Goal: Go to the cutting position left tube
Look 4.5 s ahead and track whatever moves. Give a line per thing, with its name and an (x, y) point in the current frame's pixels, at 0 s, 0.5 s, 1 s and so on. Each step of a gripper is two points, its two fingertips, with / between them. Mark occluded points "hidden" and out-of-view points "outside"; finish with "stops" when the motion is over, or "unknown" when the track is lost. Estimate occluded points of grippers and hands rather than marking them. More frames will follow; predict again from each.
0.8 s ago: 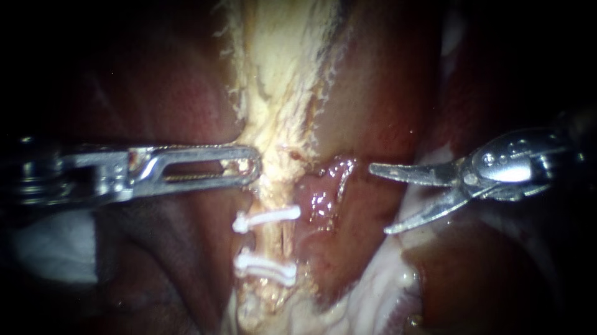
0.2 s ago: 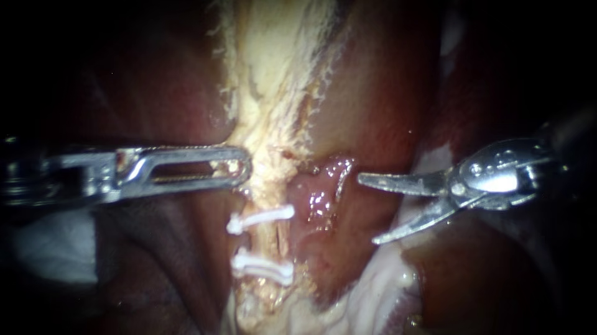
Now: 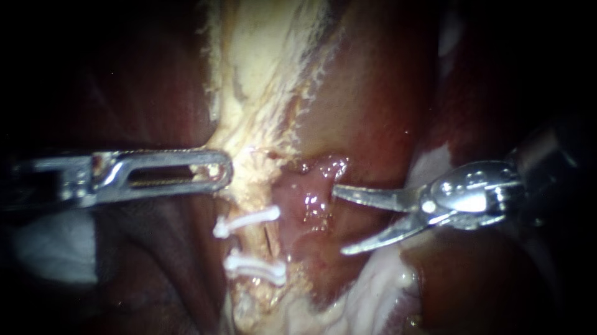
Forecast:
pale gallbladder with clipped tubes: (260, 142) (244, 142) (240, 143) stops
left gripper: (231, 167)/(229, 175) (203, 161)/(202, 168) (199, 164)/(197, 172) (197, 168)/(196, 175) (198, 170)/(196, 178) stops
right gripper: (334, 190)/(341, 251) (278, 221)/(284, 274) (243, 229)/(253, 279) (218, 234)/(229, 280) (202, 244)/(210, 288) (184, 251)/(192, 298) (166, 249)/(176, 296) (158, 245)/(167, 290) (155, 243)/(164, 286) (155, 243)/(164, 286)

